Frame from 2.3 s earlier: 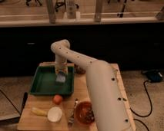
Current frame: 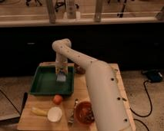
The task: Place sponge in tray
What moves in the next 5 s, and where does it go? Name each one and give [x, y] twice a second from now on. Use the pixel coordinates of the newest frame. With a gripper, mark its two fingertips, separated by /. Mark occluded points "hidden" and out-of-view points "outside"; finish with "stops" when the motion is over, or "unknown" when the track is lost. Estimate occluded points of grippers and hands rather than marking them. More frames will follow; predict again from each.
robot's right gripper: [62, 77]/[59, 76] [65, 77]/[57, 76] [69, 75]/[53, 75] stops

